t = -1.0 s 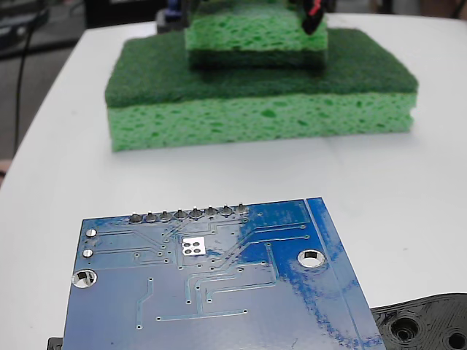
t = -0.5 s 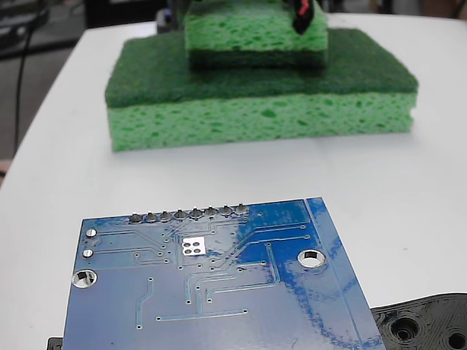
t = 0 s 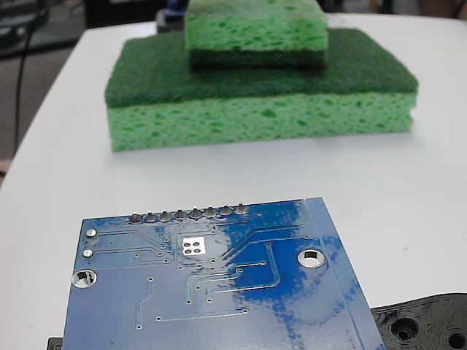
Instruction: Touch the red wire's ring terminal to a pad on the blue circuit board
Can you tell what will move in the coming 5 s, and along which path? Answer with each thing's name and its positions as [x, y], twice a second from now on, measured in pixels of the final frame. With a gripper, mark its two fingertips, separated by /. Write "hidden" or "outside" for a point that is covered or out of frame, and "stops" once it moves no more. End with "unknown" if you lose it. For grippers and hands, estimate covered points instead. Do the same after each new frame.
red wire with ring terminal: hidden hidden hidden [182, 33] [207, 107] [221, 162] [216, 187] [214, 195] [206, 201] [199, 201] [201, 201]
black robot gripper: outside outside outside outside outside [23, 129]/[224, 109] [28, 150]/[219, 135] [25, 156]/[214, 142] [18, 157]/[209, 146] stops

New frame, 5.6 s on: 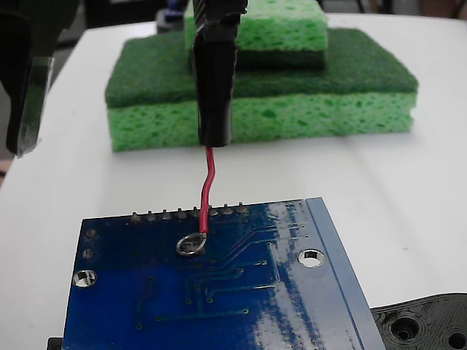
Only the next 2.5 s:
red wire with ring terminal: [204, 201] hidden hidden [322, 1] [320, 6] [320, 6]
black robot gripper: [22, 155]/[215, 146] outside outside [193, 19]/[317, 23] [190, 30]/[313, 34] [191, 30]/[314, 34]

